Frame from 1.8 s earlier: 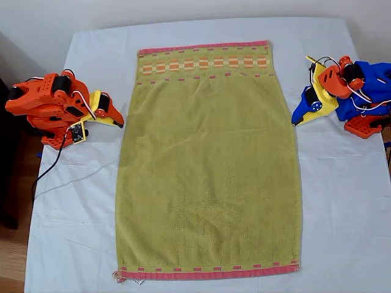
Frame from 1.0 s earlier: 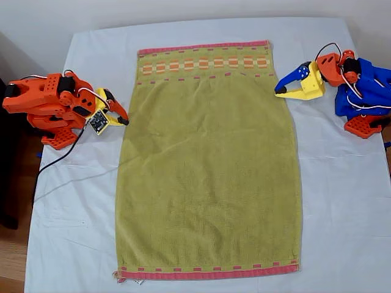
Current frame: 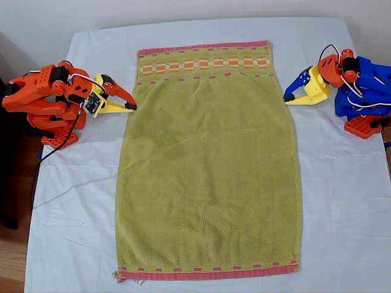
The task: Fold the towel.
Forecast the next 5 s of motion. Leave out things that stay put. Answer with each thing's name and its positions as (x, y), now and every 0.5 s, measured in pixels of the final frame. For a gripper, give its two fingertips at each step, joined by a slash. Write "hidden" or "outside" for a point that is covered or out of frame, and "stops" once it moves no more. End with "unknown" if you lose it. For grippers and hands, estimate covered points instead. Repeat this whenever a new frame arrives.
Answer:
left gripper: (134, 111)/(136, 108) (133, 93)/(136, 90) (132, 78)/(136, 74) (135, 70)/(139, 61) (138, 62)/(142, 48) (137, 58)/(142, 39) (136, 63)/(140, 42) (137, 69)/(140, 48) (139, 68)/(142, 47) (141, 66)/(145, 46) (143, 63)/(147, 44)
right gripper: (285, 104)/(285, 100) (271, 73)/(269, 67) (258, 48)/(254, 40) (251, 46)/(247, 35) (244, 45)/(239, 29) (240, 45)/(234, 26) (240, 48)/(234, 29) (242, 52)/(234, 34) (242, 53)/(234, 35) stops

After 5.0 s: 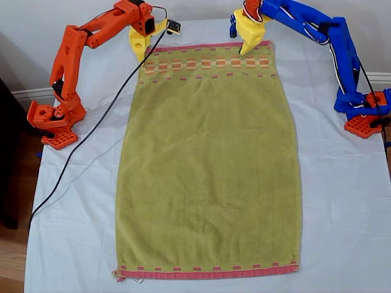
left gripper: (143, 63)/(147, 44) (145, 66)/(149, 47) (146, 66)/(149, 53) (146, 65)/(149, 57) stops
right gripper: (241, 55)/(233, 37) (239, 57)/(231, 39) (239, 58)/(230, 41) (248, 53)/(240, 36) (255, 49)/(248, 31) (254, 49)/(251, 31) (255, 54)/(253, 35) (257, 58)/(255, 39) (260, 54)/(258, 36) (263, 50)/(261, 33) (262, 54)/(261, 40)

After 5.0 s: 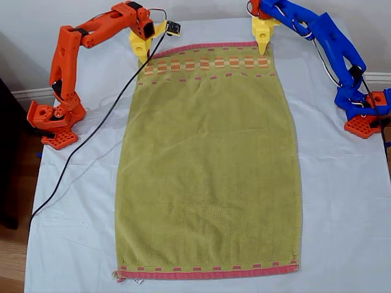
green towel with pink edges: (209, 165) (209, 165) (208, 166) (207, 165) (206, 161) (206, 159) (208, 171) (208, 183) (208, 195) (208, 202) (208, 204)
left gripper: (145, 65)/(148, 58) (145, 65)/(148, 58) (144, 68)/(147, 61) (139, 68)/(143, 62) (128, 64)/(133, 59) (123, 59)/(126, 54) (125, 81)/(129, 76) (121, 113)/(125, 109) (116, 146)/(121, 142) (116, 172)/(122, 168) (119, 194)/(126, 190)
right gripper: (262, 54)/(261, 40) (261, 53)/(261, 45) (261, 55)/(260, 47) (259, 53)/(258, 46) (258, 47)/(257, 40) (262, 37)/(263, 27) (266, 59)/(267, 48) (270, 102)/(269, 92) (273, 146)/(271, 135) (278, 183)/(275, 172) (282, 213)/(279, 203)

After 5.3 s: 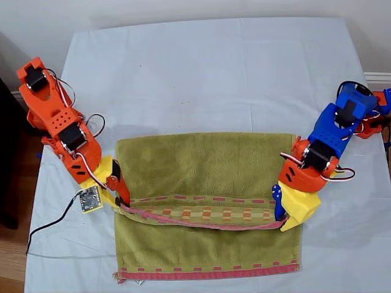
green towel with pink edges: (208, 206) (206, 211) (203, 214) (202, 216) (201, 217) (201, 218) (201, 218) stops
left gripper: (120, 209)/(128, 204) (119, 237)/(125, 233) (118, 250)/(125, 246) (118, 254)/(125, 249) (117, 258)/(125, 252) (118, 259)/(126, 254) (115, 262)/(124, 256) (106, 270)/(118, 265) (109, 272)/(119, 269) (107, 274)/(116, 271) (107, 278)/(115, 274)
right gripper: (282, 231)/(279, 221) (282, 231)/(279, 221) (282, 231)/(279, 222) (280, 232)/(277, 222) (281, 237)/(280, 227) (283, 248)/(282, 237) (284, 255)/(279, 240) (291, 252)/(277, 226) (294, 243)/(280, 217) (292, 241)/(277, 215) (288, 239)/(274, 213)

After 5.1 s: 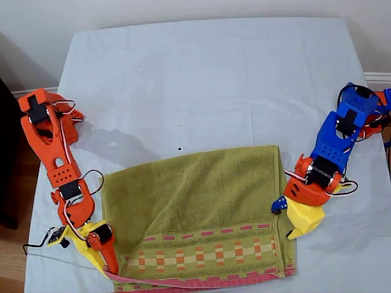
left gripper: (108, 278)/(115, 274) (106, 273)/(122, 268) (106, 270)/(125, 266) (105, 267)/(121, 266) (100, 257)/(112, 257) (95, 242)/(102, 242) (100, 206)/(105, 204) (106, 188)/(112, 184) (108, 190)/(115, 181) (109, 188)/(118, 168) (108, 188)/(117, 162)
right gripper: (288, 238)/(274, 212) (288, 238)/(274, 212) (288, 238)/(273, 213) (288, 239)/(273, 213) (285, 237)/(272, 213) (282, 235)/(270, 214) (275, 214)/(273, 208) (272, 185)/(267, 173) (270, 179)/(262, 155) (269, 178)/(262, 147) (272, 176)/(265, 141)

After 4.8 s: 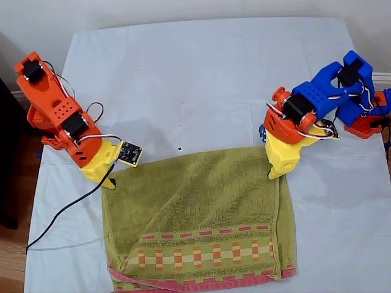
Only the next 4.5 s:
green towel with pink edges: (199, 220) (199, 220) (199, 220) (199, 220) (199, 220) (199, 220) (199, 220) (199, 220) (200, 216) (202, 213)
left gripper: (114, 189)/(122, 162) (104, 190)/(113, 164) (110, 197)/(116, 171) (108, 191)/(110, 179) (108, 190)/(109, 182) (108, 190)/(109, 182) (108, 190)/(109, 182) (108, 188)/(109, 180) (108, 179)/(109, 171) (108, 170)/(109, 162)
right gripper: (269, 178)/(262, 140) (273, 174)/(266, 144) (269, 177)/(262, 148) (265, 180)/(258, 150) (262, 180)/(255, 150) (263, 173)/(257, 146) (266, 167)/(261, 144) (262, 165)/(260, 150) (265, 160)/(263, 147) (268, 154)/(266, 145)

